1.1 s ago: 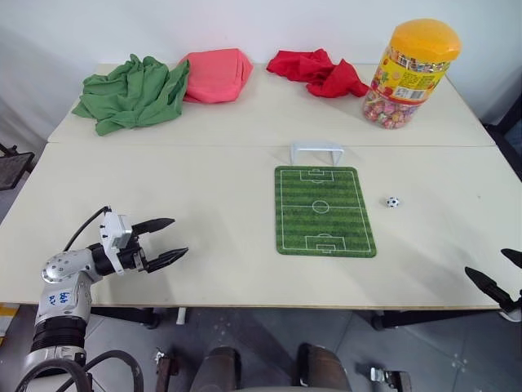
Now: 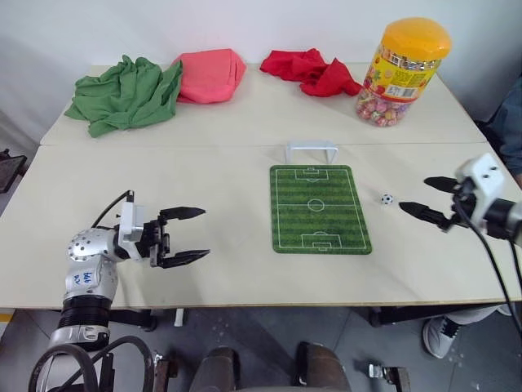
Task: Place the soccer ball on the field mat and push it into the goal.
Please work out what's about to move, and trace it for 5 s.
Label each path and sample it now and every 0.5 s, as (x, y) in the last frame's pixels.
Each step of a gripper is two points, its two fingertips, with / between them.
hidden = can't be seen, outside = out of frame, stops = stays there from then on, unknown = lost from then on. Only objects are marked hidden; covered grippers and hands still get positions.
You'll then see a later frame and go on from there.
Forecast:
small soccer ball: (387, 199) (382, 197) (372, 183) (344, 201) (314, 238) (321, 238) (321, 239) (322, 239) (315, 209) (307, 178) (302, 158)
left gripper: (206, 212)/(210, 251) (205, 214)/(209, 257) (205, 228)/(208, 271) (205, 239)/(206, 282) (202, 247)/(203, 289) (204, 247)/(205, 290) (205, 245)/(206, 287) (208, 242)/(210, 283) (209, 240)/(210, 282) (209, 239)/(211, 281) (210, 235)/(214, 277)
right gripper: (399, 203)/(423, 180) (374, 202)/(391, 186) (361, 187)/(369, 176) (336, 207)/(338, 196) (308, 245)/(307, 233) (314, 248)/(314, 231) (313, 251)/(313, 222) (317, 236)/(316, 216) (319, 223)/(318, 209) (321, 209)/(320, 203) (329, 203)/(329, 199)

